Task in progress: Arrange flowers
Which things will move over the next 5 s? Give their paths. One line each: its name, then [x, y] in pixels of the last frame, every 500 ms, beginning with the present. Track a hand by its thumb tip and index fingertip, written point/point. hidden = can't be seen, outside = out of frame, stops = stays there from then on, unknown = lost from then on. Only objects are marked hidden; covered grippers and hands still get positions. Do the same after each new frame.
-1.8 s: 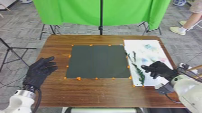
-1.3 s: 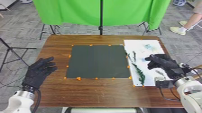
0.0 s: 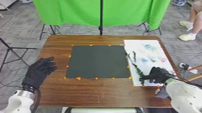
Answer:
leafy green sprig: [140, 75] [140, 75] [140, 75] [143, 74] [146, 74] [142, 65] [133, 54] [97, 60] [85, 68] [83, 69] [82, 70]
left robot hand: [57, 68]/[54, 58] [58, 67]/[55, 57] [58, 67]/[55, 57] [58, 67]/[55, 57] [57, 67]/[55, 57] [51, 67]/[48, 56] [44, 67]/[41, 57] [42, 72]/[38, 61] [46, 72]/[44, 61] [50, 71]/[49, 60] [54, 70]/[52, 59]
right robot hand: [140, 78]/[149, 78] [136, 76]/[144, 76] [137, 78]/[140, 80] [141, 77]/[144, 81] [145, 78]/[146, 83] [140, 66]/[142, 71] [130, 53]/[133, 59] [95, 59]/[96, 63] [83, 66]/[84, 68] [81, 68]/[82, 70] [80, 68]/[81, 70]

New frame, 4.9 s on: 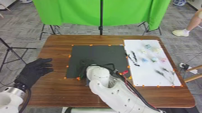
branched olive-green sprig: [166, 75] [166, 75] [166, 75] [166, 75] [166, 75] [166, 75] [166, 75] [167, 76] [167, 74] [141, 49] [125, 56]
left robot hand: [53, 70]/[52, 59] [56, 69]/[55, 59] [54, 69]/[53, 59] [49, 72]/[47, 62] [47, 73]/[44, 63] [46, 74]/[43, 63] [45, 75]/[43, 64] [45, 75]/[43, 64] [45, 75]/[43, 64] [46, 75]/[43, 65] [48, 75]/[45, 65]
right robot hand: [80, 68]/[81, 70] [78, 68]/[79, 70] [76, 69]/[76, 72] [94, 52]/[97, 56] [131, 57]/[137, 58] [171, 70]/[180, 66] [168, 77]/[177, 73] [169, 77]/[174, 78] [168, 75]/[172, 78] [143, 50]/[146, 54] [126, 57]/[128, 60]

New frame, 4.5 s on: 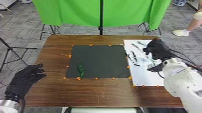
branched olive-green sprig: [141, 49] [125, 56] [108, 63] [95, 69] stops
left robot hand: [46, 75]/[43, 65] [48, 75]/[45, 65] [49, 75]/[47, 65] [51, 76]/[49, 65] stops
right robot hand: [143, 50]/[146, 54] [126, 57]/[128, 60] [108, 63]/[110, 66] [96, 67]/[98, 69] [104, 59]/[108, 60] [113, 51]/[119, 51] [121, 51]/[128, 49] [128, 59]/[134, 57] [128, 59]/[134, 58] [128, 60]/[131, 61] [128, 61]/[130, 63]

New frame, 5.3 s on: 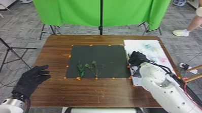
dark forked stem: [132, 59] [129, 60] [116, 64] [111, 68] stops
right robot hand: [128, 62]/[130, 64] [127, 62]/[128, 64] [114, 64]/[115, 66] [109, 70]/[110, 71] [109, 70]/[110, 71] [109, 70]/[110, 68] [110, 70]/[110, 66] [112, 70]/[112, 63] [122, 66]/[122, 59] [132, 62]/[133, 54] [138, 62]/[138, 55]

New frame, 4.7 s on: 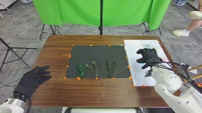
light blue flower: hidden hidden [129, 61] [101, 60] [71, 72] [72, 70] [73, 69] [75, 70] stops
left robot hand: [51, 77]/[49, 67] [51, 76]/[48, 66] [49, 74]/[46, 64] [47, 69]/[44, 59] [48, 67]/[46, 56] [51, 66]/[50, 55] [52, 66]/[51, 55] [52, 66]/[50, 56] [51, 67]/[49, 56] [47, 70]/[45, 60] [45, 71]/[43, 61]
right robot hand: [136, 61]/[137, 52] [139, 63]/[140, 57] [131, 62]/[131, 57] [104, 60]/[103, 56] [72, 69]/[69, 65] [73, 67]/[71, 62] [74, 66]/[72, 60] [75, 66]/[72, 59] [83, 64]/[81, 56] [124, 54]/[125, 45] [146, 54]/[148, 47]

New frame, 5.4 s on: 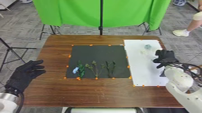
white flower: [154, 59] [148, 59] [104, 45] [94, 48] [84, 52] [79, 55] [79, 57] [80, 58] stops
left robot hand: [45, 71]/[43, 61] [45, 71]/[43, 61] [48, 72]/[46, 62] [50, 71]/[48, 60] [52, 69]/[51, 59] [54, 67]/[52, 57] [55, 67]/[53, 56] [54, 67]/[53, 56] [51, 70]/[49, 60] [50, 72]/[48, 62] [50, 73]/[48, 63]
right robot hand: [153, 61]/[156, 54] [147, 59]/[148, 56] [105, 46]/[104, 42] [94, 49]/[93, 44] [84, 52]/[81, 46] [78, 54]/[75, 47] [78, 55]/[76, 47] [77, 55]/[74, 47] [96, 46]/[95, 36] [138, 46]/[140, 36] [158, 56]/[160, 47]

